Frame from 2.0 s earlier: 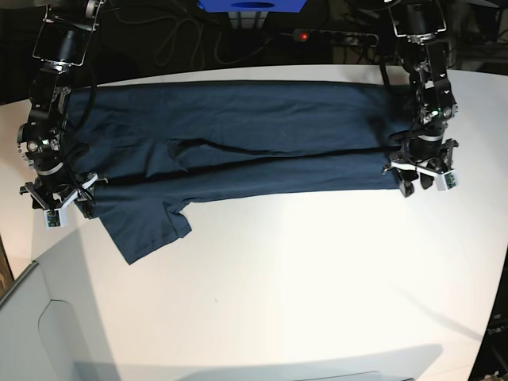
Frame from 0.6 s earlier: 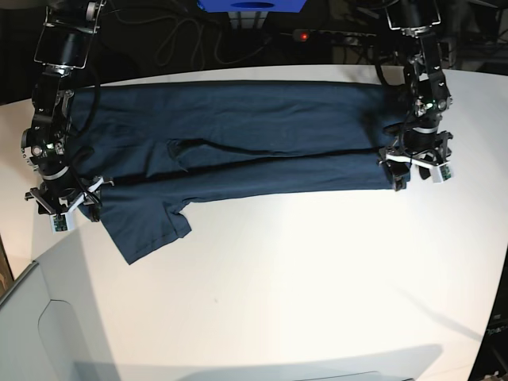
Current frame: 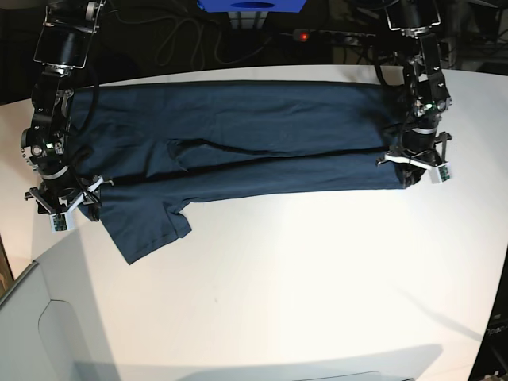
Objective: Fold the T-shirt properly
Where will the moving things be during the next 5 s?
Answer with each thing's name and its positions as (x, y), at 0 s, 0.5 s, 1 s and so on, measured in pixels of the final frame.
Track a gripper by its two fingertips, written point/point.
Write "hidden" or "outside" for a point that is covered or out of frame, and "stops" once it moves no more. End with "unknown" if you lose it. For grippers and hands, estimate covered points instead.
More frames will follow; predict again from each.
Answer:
robot's left gripper: (421, 185)/(416, 187) (430, 183)/(420, 187) (433, 186)/(420, 193) (425, 182)/(412, 188) (418, 182)/(416, 183) (420, 183)/(419, 184) (422, 190)/(421, 191) (421, 187)/(420, 187) (422, 186)/(421, 187) (423, 180)/(418, 183) (433, 180)/(427, 183)
robot's right gripper: (86, 225)/(63, 227) (86, 225)/(62, 227) (86, 225)/(63, 227) (86, 225)/(62, 228) (86, 225)/(62, 227) (86, 227)/(62, 229) (100, 260)/(77, 261) (136, 257)/(110, 260) stops

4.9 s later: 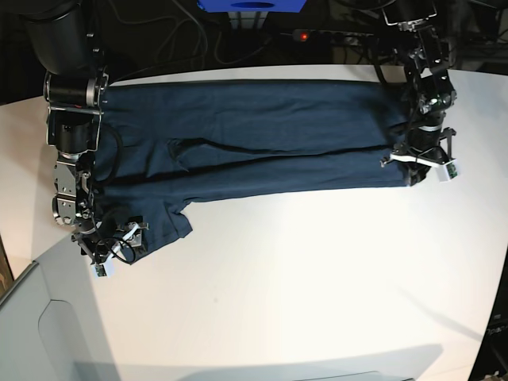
robot's left gripper: (428, 181)/(423, 183) (434, 174)/(416, 185) (430, 176)/(415, 184) (414, 181)/(407, 185) (415, 180)/(408, 183) (419, 183)/(408, 188) (419, 183)/(408, 188) (411, 179)/(410, 179) stops
robot's right gripper: (135, 254)/(108, 256) (135, 254)/(108, 257) (135, 254)/(108, 257) (135, 254)/(108, 257) (135, 254)/(108, 257) (135, 254)/(108, 257) (135, 254)/(108, 257) (135, 255)/(108, 258) (130, 268)/(103, 272) (131, 260)/(105, 263) (127, 257)/(111, 258)

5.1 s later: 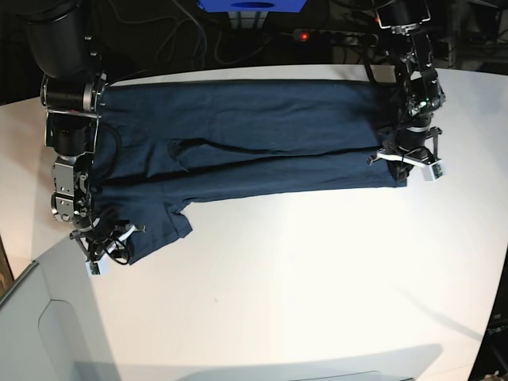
dark blue T-shirt: (225, 145) (225, 145) (225, 145) (225, 145) (225, 145) (225, 145) (225, 145) (225, 145) (224, 146) (228, 141) (232, 137)
robot's left gripper: (409, 180)/(409, 180) (410, 180)/(410, 180) (410, 180)/(410, 181) (411, 183)/(411, 184) (411, 184)/(410, 184) (410, 183)/(410, 184) (411, 183)/(410, 184) (410, 183)/(410, 184) (413, 192)/(413, 192) (417, 194)/(416, 195) (428, 184)/(427, 184)
robot's right gripper: (123, 255)/(116, 255) (118, 255)/(118, 255) (94, 264)/(93, 264) (91, 249)/(90, 249) (116, 249)/(92, 254) (131, 245)/(104, 250) (130, 241)/(121, 242) (125, 236)/(124, 236) (90, 246)/(89, 247) (87, 200)/(85, 201) (89, 176)/(88, 176)

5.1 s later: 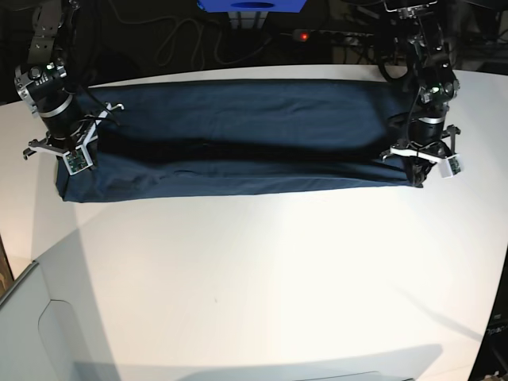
robot's left gripper: (427, 183)/(427, 183) (422, 172)/(421, 173) (423, 166)/(423, 166) (426, 163)/(425, 163) (423, 161)/(423, 161) (422, 154)/(422, 155) stops
robot's right gripper: (85, 175)/(84, 175) (86, 166)/(85, 167) (89, 151)/(88, 152) (88, 146)/(86, 147) (83, 142)/(82, 142) (83, 141)/(82, 142) (83, 141)/(82, 142) (89, 137)/(87, 138) (76, 134)/(68, 137) (89, 129)/(69, 138) (93, 128)/(73, 137)

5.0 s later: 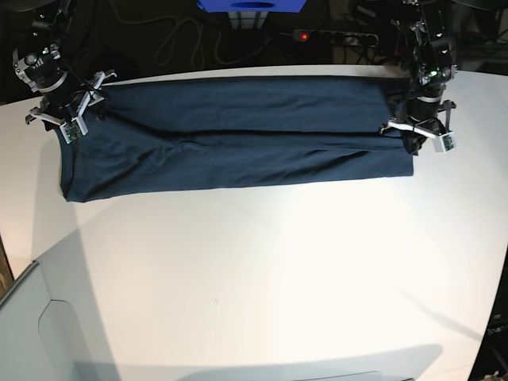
robot's left gripper: (422, 153)/(422, 153) (422, 154)/(422, 154) (425, 152)/(418, 155) (428, 147)/(420, 151) (448, 144)/(435, 151) (455, 146)/(434, 156) (470, 136)/(451, 148) (476, 133)/(457, 146) (447, 154)/(426, 165) (444, 152)/(424, 162) (434, 155)/(414, 165)
robot's right gripper: (93, 128)/(73, 137) (92, 133)/(72, 142) (93, 133)/(72, 142) (93, 133)/(72, 142) (95, 131)/(74, 140) (95, 132)/(74, 140) (95, 132)/(74, 141) (95, 138)/(74, 146) stops

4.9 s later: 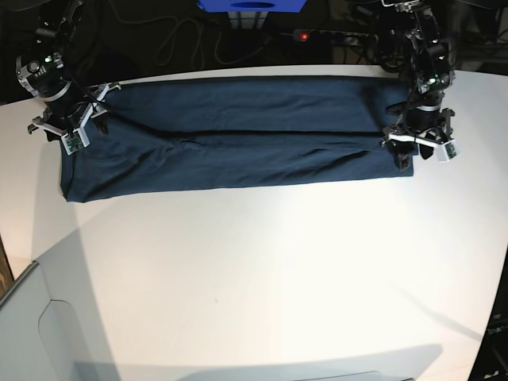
robot's left gripper: (434, 158)/(414, 168) (430, 155)/(417, 162) (424, 157)/(423, 158) (426, 151)/(425, 151) (427, 150)/(426, 150) (427, 150)/(426, 150) (431, 151)/(430, 151) (430, 147)/(429, 147) (436, 145)/(424, 150) (440, 143)/(421, 151) (435, 132)/(416, 140)
robot's right gripper: (96, 141)/(76, 149) (96, 141)/(75, 149) (96, 141)/(75, 149) (96, 144)/(75, 152) (84, 152)/(59, 160) (97, 147)/(73, 157) (96, 137)/(73, 145) (88, 142)/(65, 150) (83, 142)/(59, 149) (87, 152)/(63, 159) (90, 150)/(66, 157)

